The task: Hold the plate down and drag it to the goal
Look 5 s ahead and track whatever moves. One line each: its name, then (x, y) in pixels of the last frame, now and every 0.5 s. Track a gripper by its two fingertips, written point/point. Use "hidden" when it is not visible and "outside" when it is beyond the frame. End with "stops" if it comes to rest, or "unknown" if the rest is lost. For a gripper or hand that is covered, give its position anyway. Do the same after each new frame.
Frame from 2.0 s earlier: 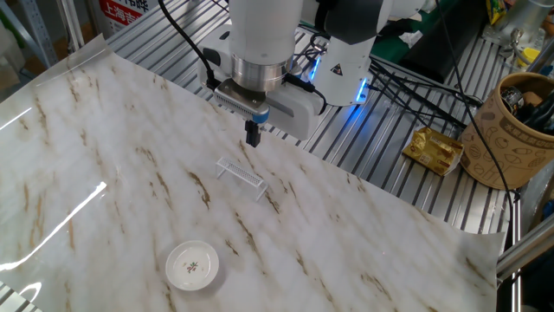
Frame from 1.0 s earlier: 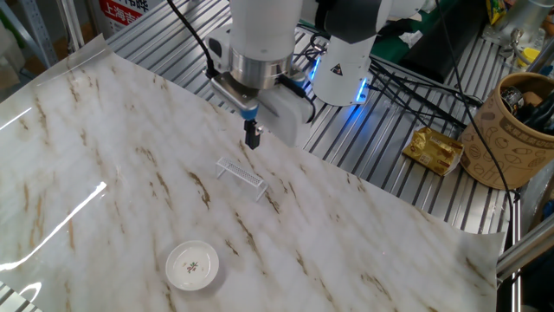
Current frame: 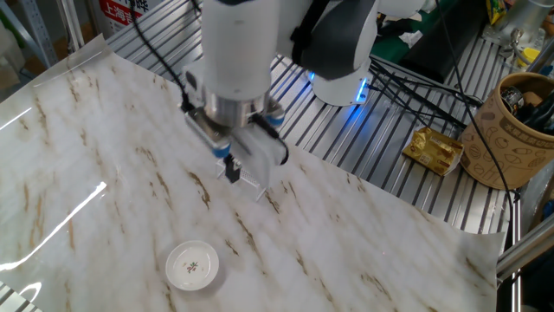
gripper: (231, 179)/(231, 179) (216, 194)/(216, 194) (215, 195)/(215, 195) (217, 195)/(217, 195) (207, 211)/(207, 211) (202, 231)/(202, 231) (195, 252)/(195, 252) (196, 266)/(196, 266) (195, 270)/(195, 270) stops

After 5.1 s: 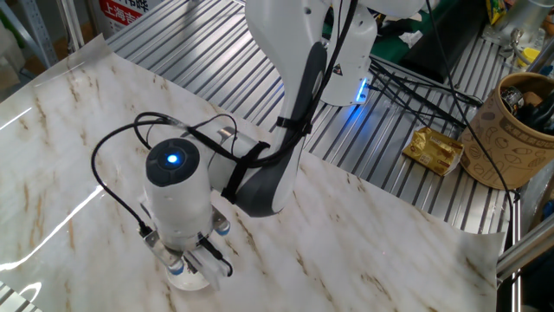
small white floral plate: (192, 265) (193, 260) (195, 255) (196, 250) (194, 253) (189, 263) stops
gripper: (193, 269)/(193, 269) (197, 264)/(197, 264) (201, 260)/(201, 260) (204, 253)/(204, 253) (205, 249)/(205, 249) (201, 254)/(201, 254) (199, 257)/(199, 257) (182, 274)/(182, 274) (169, 284)/(169, 284) (168, 289)/(168, 289) (166, 294)/(166, 294)

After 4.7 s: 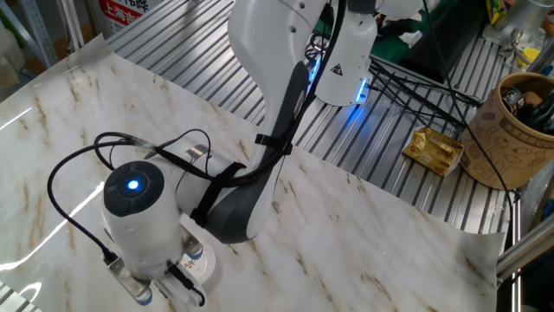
small white floral plate: (190, 262) (190, 262) (190, 260) (195, 253) (200, 246) (208, 235) (213, 228) (217, 221) (221, 215) hidden hidden
gripper: (167, 291)/(167, 291) (167, 296)/(167, 296) (169, 296)/(169, 296) (175, 291)/(175, 291) (180, 282)/(180, 282) (190, 269)/(190, 269) (196, 260)/(196, 260) (202, 251)/(202, 251) (206, 245)/(206, 245) (214, 244)/(214, 244) (218, 241)/(218, 241)

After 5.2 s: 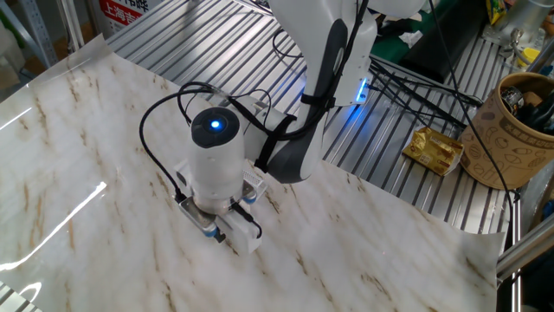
gripper: (219, 238)/(219, 238) (220, 235)/(220, 235) (220, 234)/(220, 234) (220, 234)/(220, 234) (220, 234)/(220, 234) (221, 233)/(221, 233) (225, 229)/(225, 229) (230, 221)/(230, 221) (235, 214)/(235, 214) (238, 209)/(238, 209) (234, 214)/(234, 214)

